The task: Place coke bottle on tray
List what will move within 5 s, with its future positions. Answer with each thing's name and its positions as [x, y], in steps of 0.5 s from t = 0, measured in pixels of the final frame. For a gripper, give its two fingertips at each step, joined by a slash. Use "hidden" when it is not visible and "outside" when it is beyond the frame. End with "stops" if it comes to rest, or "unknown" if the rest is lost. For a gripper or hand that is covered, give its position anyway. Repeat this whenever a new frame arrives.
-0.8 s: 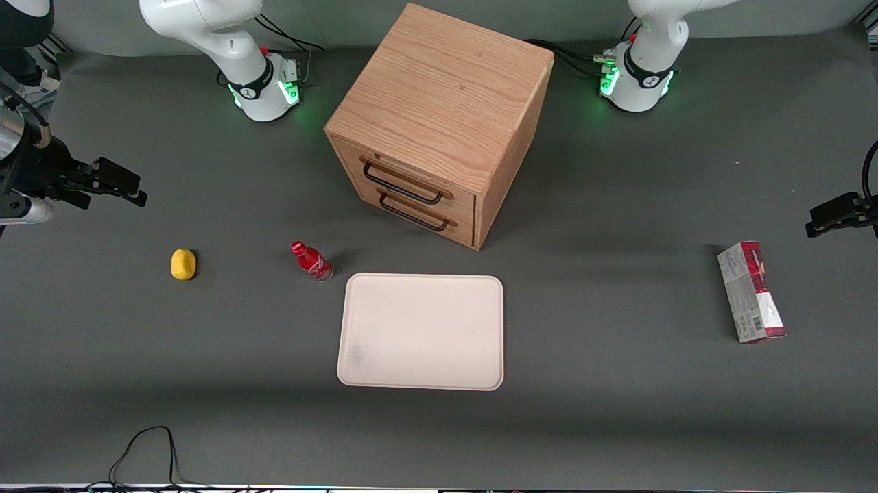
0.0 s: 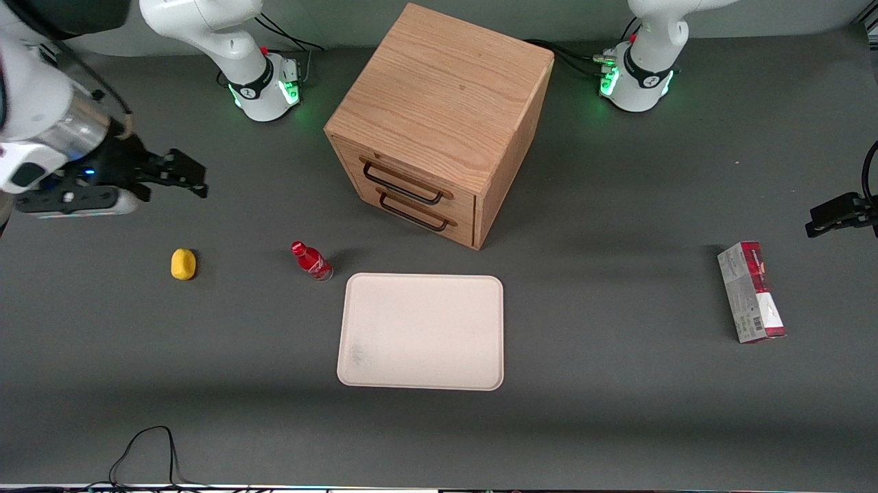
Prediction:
red coke bottle: [313, 262] [313, 262] [313, 262] [313, 262] [313, 262] [313, 263] [293, 272] [255, 275] [251, 287] [327, 335] [355, 347]
gripper: [149, 197]/[202, 194] [228, 221]/[274, 216] [262, 247]/[303, 243] [283, 254]/[321, 250] [286, 256]/[323, 253] [296, 258]/[313, 256] [285, 266]/[303, 265] [219, 255]/[242, 255] [226, 278]/[250, 276] [310, 333]/[331, 331] [340, 344]/[359, 341]

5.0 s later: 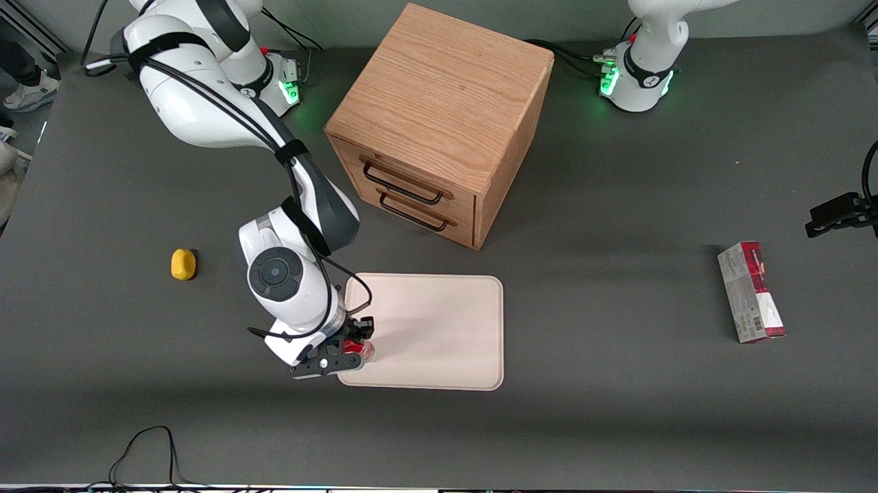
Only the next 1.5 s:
gripper: [341, 344]/[360, 341] [341, 348]/[365, 345] [320, 345]/[364, 341] [225, 303]/[276, 301]

